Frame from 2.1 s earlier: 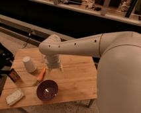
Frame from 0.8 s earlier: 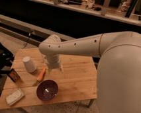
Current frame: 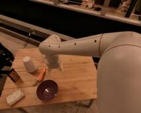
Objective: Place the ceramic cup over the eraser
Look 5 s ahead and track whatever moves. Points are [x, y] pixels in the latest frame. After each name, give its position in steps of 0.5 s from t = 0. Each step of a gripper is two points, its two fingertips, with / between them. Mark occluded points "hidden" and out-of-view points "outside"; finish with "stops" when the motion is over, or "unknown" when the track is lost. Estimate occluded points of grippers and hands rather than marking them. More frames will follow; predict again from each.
robot's right gripper: [49, 75]/[63, 74] [49, 75]/[63, 74] [49, 75]/[63, 74] [47, 75]/[61, 72] [38, 72]/[51, 67] [32, 68]/[44, 61] [26, 65]/[38, 58] [21, 65]/[32, 57] [20, 65]/[31, 57] [21, 65]/[32, 58] [21, 67]/[33, 60]

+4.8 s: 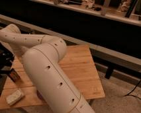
white ceramic cup: hidden hidden [31, 65] [30, 63] [27, 61] [23, 59] [20, 58] [17, 59] [14, 62] [11, 64] [8, 65]
robot's right gripper: [21, 66]/[32, 59] [24, 67]/[32, 62] [28, 66]/[29, 65] [28, 63]/[29, 62] [25, 61]/[26, 60] [22, 59]/[23, 58] [19, 57]/[20, 56] [16, 59]/[17, 58] [12, 62]/[13, 61] [9, 64]/[10, 63] [6, 65]/[7, 64]

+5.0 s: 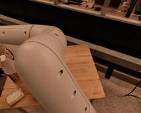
white ceramic cup: [8, 65] [7, 66] [7, 68] [8, 70] [10, 71] [12, 72] [13, 72] [13, 73] [14, 74] [14, 74] [15, 75]
robot's right gripper: [6, 65]/[7, 64] [5, 66]/[6, 66] [4, 68]/[5, 67] [5, 70]/[6, 69] [7, 71]/[8, 71] [8, 72]/[9, 71] [9, 73]/[10, 72] [10, 73]/[10, 73] [10, 74]/[11, 73] [11, 74]/[12, 74] [11, 75]/[13, 74]

